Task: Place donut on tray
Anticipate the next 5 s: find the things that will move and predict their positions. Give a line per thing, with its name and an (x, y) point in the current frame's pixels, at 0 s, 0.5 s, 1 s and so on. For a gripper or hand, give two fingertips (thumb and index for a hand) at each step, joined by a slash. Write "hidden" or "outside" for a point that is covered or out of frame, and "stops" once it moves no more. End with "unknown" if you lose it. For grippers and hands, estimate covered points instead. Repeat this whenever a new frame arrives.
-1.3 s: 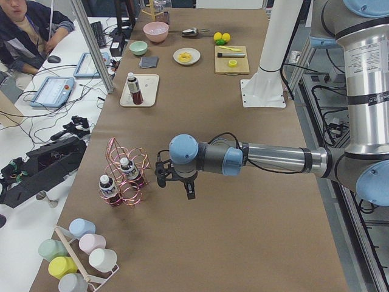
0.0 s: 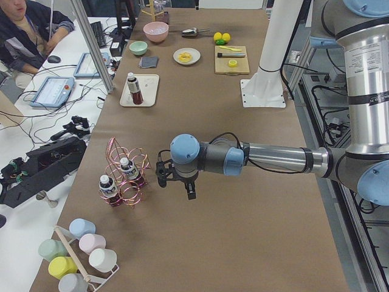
white plate with yellow donut: (187, 56) (187, 56) (187, 56) (187, 56) (187, 56) (187, 56) (187, 56) (187, 56) (186, 58) (179, 61) (165, 65)
left gripper: (197, 9)/(198, 8) (196, 10)/(196, 8) (195, 10)/(195, 8) (194, 12)/(194, 10) (189, 27)/(189, 24) (187, 40)/(188, 38) (188, 49)/(189, 46) (190, 51)/(191, 49) (190, 51)/(191, 50) (184, 54)/(185, 52) (172, 58)/(174, 57)
hand on the left: (38, 71)/(40, 73) (38, 71)/(40, 73) (38, 71)/(40, 73) (38, 71)/(39, 73) (37, 70)/(39, 73) (23, 43)/(29, 38) (13, 23)/(22, 12) (15, 25)/(23, 15) (28, 47)/(33, 46) (35, 60)/(38, 63) (36, 64)/(38, 67)

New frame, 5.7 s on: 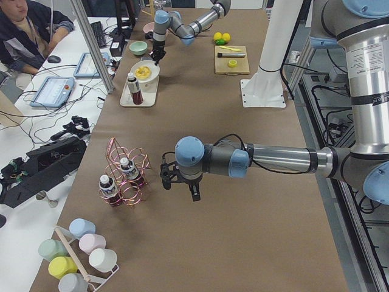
white plate with yellow donut: (145, 71) (142, 78) (141, 82) stops
left gripper: (156, 65)/(157, 64) (153, 72)/(154, 71) (150, 69)/(157, 67) (154, 57)/(164, 53) (169, 38)/(175, 35) (184, 19)/(186, 17) outside outside outside outside outside

